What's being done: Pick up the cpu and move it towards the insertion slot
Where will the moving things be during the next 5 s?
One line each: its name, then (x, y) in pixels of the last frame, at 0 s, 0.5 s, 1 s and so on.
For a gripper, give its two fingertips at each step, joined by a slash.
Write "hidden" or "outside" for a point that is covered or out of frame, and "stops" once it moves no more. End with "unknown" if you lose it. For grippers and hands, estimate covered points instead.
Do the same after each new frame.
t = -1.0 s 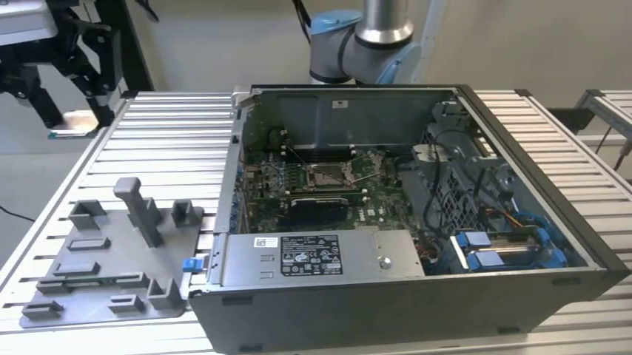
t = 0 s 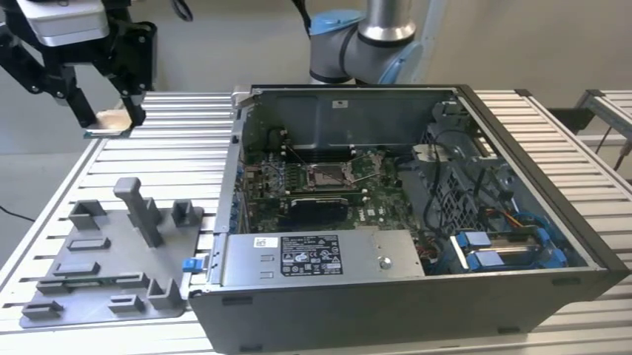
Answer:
square silver CPU: (110, 123) (128, 123) (146, 122) (165, 122) (183, 121) (202, 121) (221, 120) (240, 120) (258, 120) (274, 120) (291, 119)
gripper: (124, 122)/(124, 122) (141, 122)/(141, 122) (158, 121)/(158, 121) (177, 121)/(177, 121) (195, 121)/(195, 121) (213, 120)/(213, 120) (231, 120)/(231, 120) (248, 120)/(248, 120) (265, 119)/(265, 119) (281, 119)/(281, 119) (297, 119)/(297, 119)

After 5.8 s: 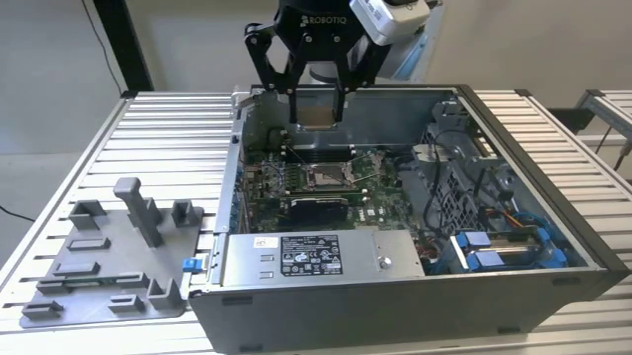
square silver CPU: (316, 118) (330, 118) (345, 117) (354, 117) (361, 117) (361, 117) (359, 117) (353, 116) (347, 113) (342, 110) (336, 106)
gripper: (321, 118)/(321, 118) (334, 118)/(334, 118) (348, 118)/(348, 118) (360, 118)/(360, 118) (364, 118)/(364, 118) (364, 118)/(364, 118) (362, 118)/(362, 118) (356, 117)/(356, 117) (348, 114)/(348, 114) (343, 111)/(343, 111) (337, 108)/(337, 108)

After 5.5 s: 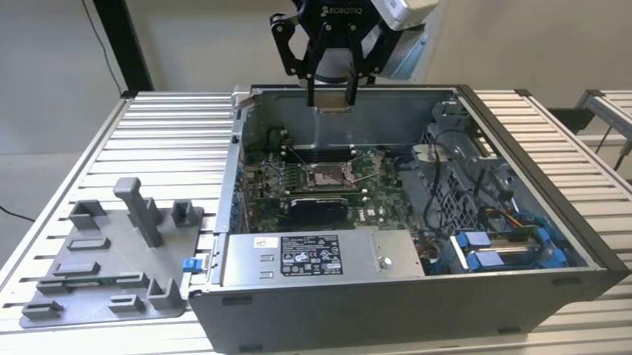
square silver CPU: (331, 103) (328, 98) (326, 95) (325, 94) (324, 94) (320, 93) (318, 91) stops
gripper: (335, 103)/(335, 103) (332, 99)/(332, 99) (330, 96)/(330, 96) (329, 95)/(329, 95) (329, 94)/(329, 94) (326, 94)/(326, 94) (322, 92)/(322, 92) stops

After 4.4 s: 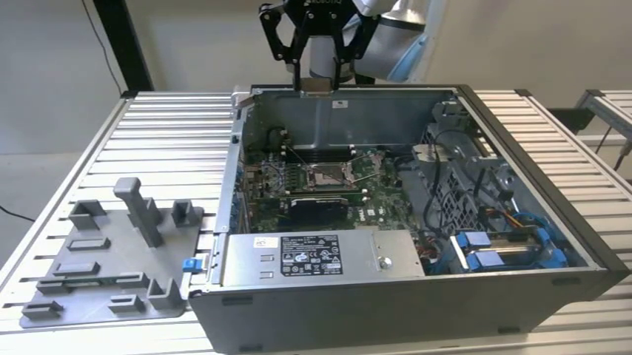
square silver CPU: (316, 87) (319, 87) (321, 86) (322, 84) (322, 81) (322, 79) (323, 79) (324, 78) (324, 77) stops
gripper: (321, 88)/(321, 88) (323, 87)/(323, 87) (326, 87)/(326, 87) (326, 86)/(326, 86) (325, 82)/(325, 82) (325, 80)/(325, 80) (326, 79)/(326, 79) stops

